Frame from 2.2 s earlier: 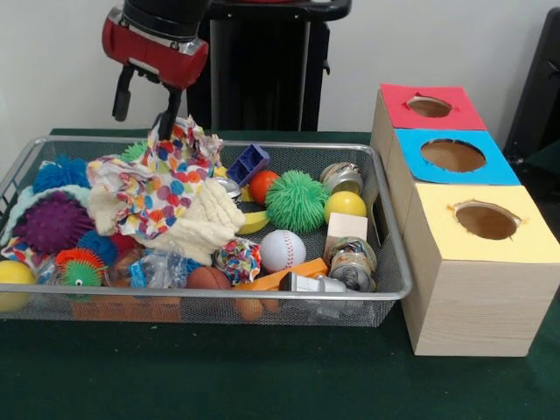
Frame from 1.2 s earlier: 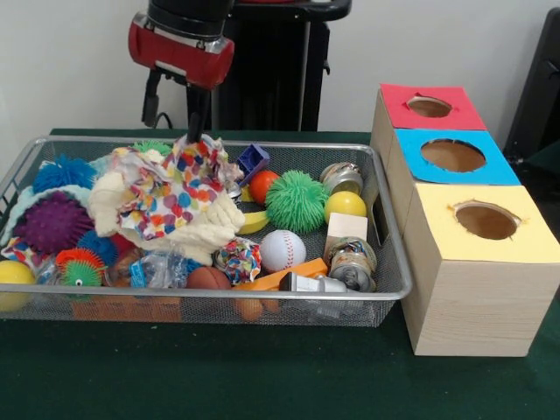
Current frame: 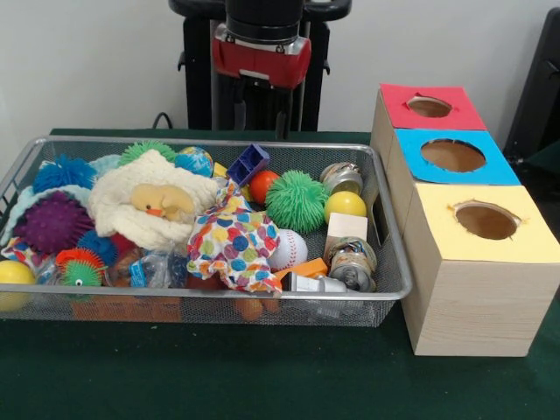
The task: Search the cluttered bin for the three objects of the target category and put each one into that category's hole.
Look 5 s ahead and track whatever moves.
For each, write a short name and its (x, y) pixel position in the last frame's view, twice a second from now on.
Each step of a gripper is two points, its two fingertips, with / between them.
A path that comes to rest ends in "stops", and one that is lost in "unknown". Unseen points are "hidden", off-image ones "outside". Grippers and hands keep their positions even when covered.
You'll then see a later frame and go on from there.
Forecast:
gripper: (270, 136)/(238, 129) (269, 144)/(237, 137) (258, 168)/(225, 161) (238, 165)/(204, 156) (225, 160)/(190, 151) (210, 181)/(174, 170) (199, 200)/(163, 190) (189, 205)/(154, 194) (178, 201)/(143, 190) (177, 213)/(143, 202) (185, 223)/(152, 213)

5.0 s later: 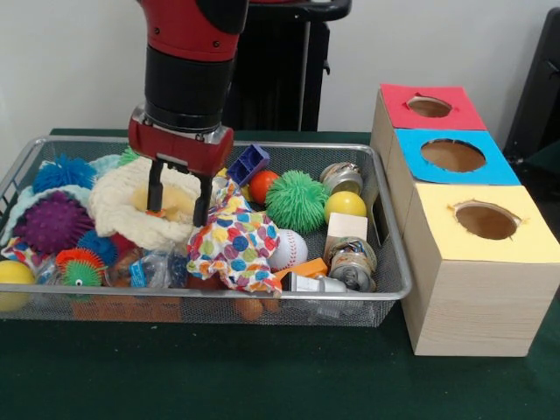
yellow plush duck: (164, 204) (171, 199) (169, 199) (166, 192) (167, 191) (164, 198) (160, 196) (158, 195) (156, 199) (152, 206) (150, 209)
gripper: (186, 222)/(153, 212) (201, 205)/(169, 196) (198, 204)/(166, 195) (194, 186)/(163, 176) (194, 186)/(163, 176) (191, 197)/(160, 188) (182, 192)/(152, 182) (180, 193)/(150, 183) (177, 198)/(147, 188) (171, 219)/(140, 209) (156, 224)/(147, 221)

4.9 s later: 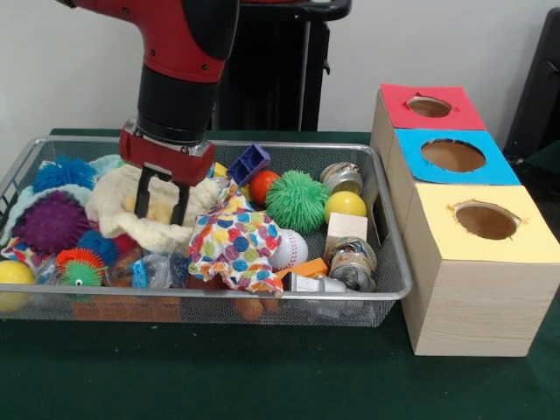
yellow plush duck: (150, 210) (152, 207) (155, 193) (188, 133) (204, 96) (245, 87) (292, 81) (322, 77) (347, 74) (389, 70) (417, 68)
gripper: (163, 226)/(139, 218) (154, 224)/(154, 224) (153, 212)/(153, 212) (175, 131)/(175, 131) (186, 102)/(186, 102) (228, 96)/(228, 96) (275, 90)/(275, 90) (305, 87)/(305, 87) (332, 86)/(332, 86) (380, 83)/(380, 83) (411, 81)/(411, 81)

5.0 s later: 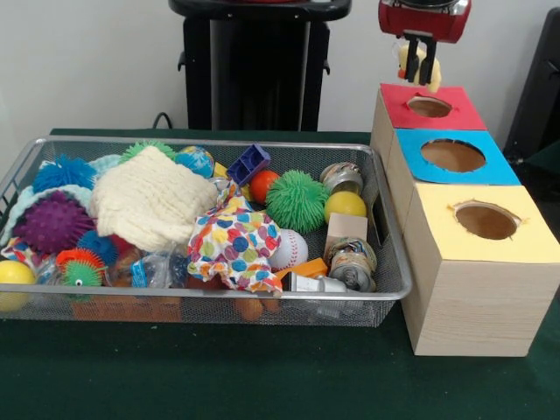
yellow plush duck: (419, 68) (416, 86) (415, 95) (420, 93) (417, 89) (416, 92) (416, 93) (417, 95) (424, 102) hidden hidden
gripper: (411, 86)/(411, 86) (407, 102)/(407, 102) (409, 106)/(409, 106) (412, 102)/(412, 102) (406, 101)/(406, 101) (402, 107)/(402, 107) (402, 107)/(402, 107) (407, 109)/(401, 107) (425, 112)/(397, 106) (424, 111)/(397, 105) (415, 73)/(388, 67)

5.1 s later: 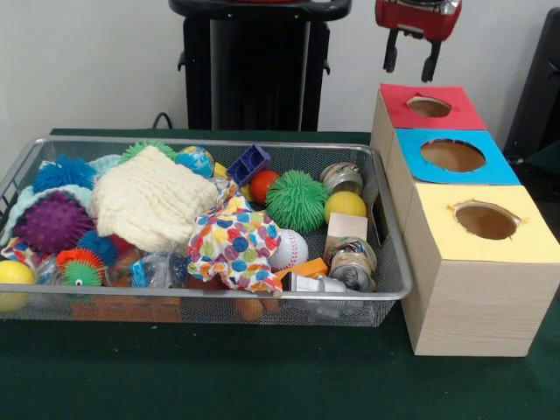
gripper: (415, 70)/(388, 63) (397, 65)/(368, 58) (329, 91)/(301, 80) (273, 101)/(244, 89) (237, 126)/(208, 113) (216, 132)/(187, 119) (203, 131)/(174, 117) (187, 132)/(159, 117) (174, 143)/(146, 128) (161, 172)/(132, 159) (159, 190)/(130, 177)

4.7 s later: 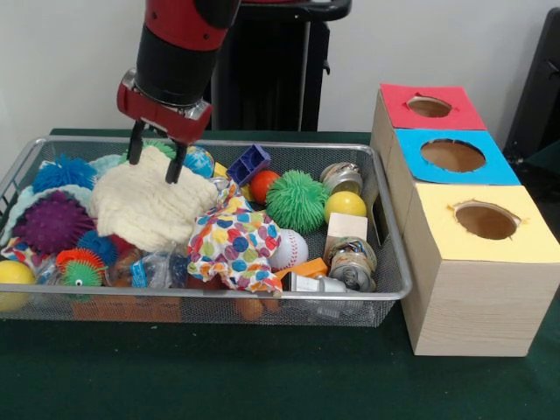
polka-dot paper sheet: (234, 241) (234, 241) (234, 241) (235, 239) (235, 238) (239, 238) (276, 241) (335, 241) (348, 225) (352, 221) (356, 222)
cream knitted cloth: (153, 199) (152, 202) (149, 205) (145, 210) (142, 213) (154, 212) (189, 210) (248, 208) (288, 202) (296, 201) (297, 202)
white baseball: (285, 251) (285, 251) (285, 251) (285, 251) (285, 249) (289, 249) (292, 249) hidden (311, 244) stops
gripper: (160, 175)/(131, 162) (158, 191)/(129, 179) (148, 206)/(120, 193) (142, 218)/(117, 207) (125, 216)/(125, 216) (140, 215)/(140, 215) (195, 203)/(195, 203) (268, 203)/(268, 203) (318, 196)/(318, 196) (350, 200)/(322, 198) (359, 202)/(330, 200)

